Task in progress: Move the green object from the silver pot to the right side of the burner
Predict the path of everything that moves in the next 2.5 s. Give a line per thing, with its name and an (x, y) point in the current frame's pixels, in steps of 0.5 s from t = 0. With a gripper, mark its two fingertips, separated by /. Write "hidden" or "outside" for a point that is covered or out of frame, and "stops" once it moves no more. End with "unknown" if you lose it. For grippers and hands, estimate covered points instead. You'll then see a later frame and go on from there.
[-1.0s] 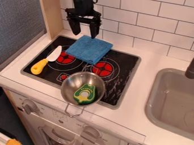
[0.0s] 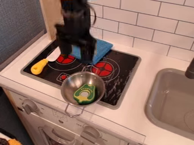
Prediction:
green toy avocado: (85, 94) (85, 94) (84, 90) (85, 81) (100, 69) (118, 57)
silver pot: (83, 89) (83, 89) (85, 86) (84, 82) stops
black robot gripper: (66, 55)/(86, 63) (67, 86)/(87, 97) (71, 87)/(91, 95) (77, 77)/(92, 84) (93, 64)/(105, 71) (111, 53)/(122, 59)

